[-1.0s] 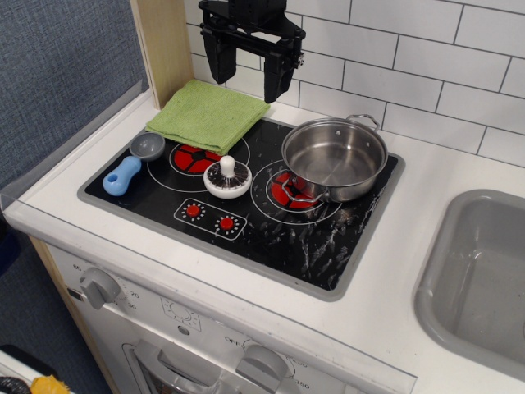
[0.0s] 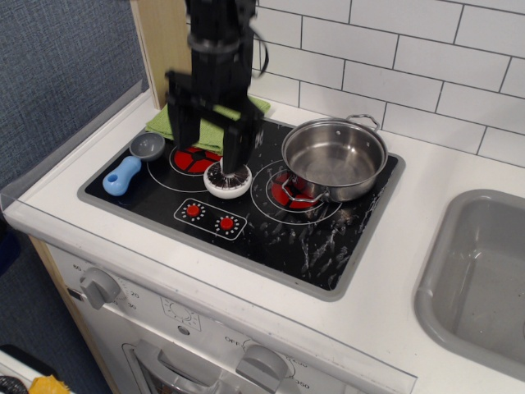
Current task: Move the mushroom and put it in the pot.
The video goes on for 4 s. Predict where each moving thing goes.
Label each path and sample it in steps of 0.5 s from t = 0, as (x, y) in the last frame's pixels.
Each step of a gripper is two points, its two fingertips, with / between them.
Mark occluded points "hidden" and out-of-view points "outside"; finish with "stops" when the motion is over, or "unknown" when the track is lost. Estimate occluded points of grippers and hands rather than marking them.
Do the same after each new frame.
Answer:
white toy mushroom with dark gills: (227, 179) (227, 179) (229, 179) (239, 170) (291, 128) (336, 146) (335, 163) stops
black robot gripper: (185, 147)/(231, 171) (195, 167)/(240, 190) (208, 169)/(239, 184) (227, 170)/(244, 174) (280, 127)/(299, 131) (324, 145)/(342, 150) (322, 149)/(345, 160) (305, 109)/(349, 131) (281, 103)/(332, 126)

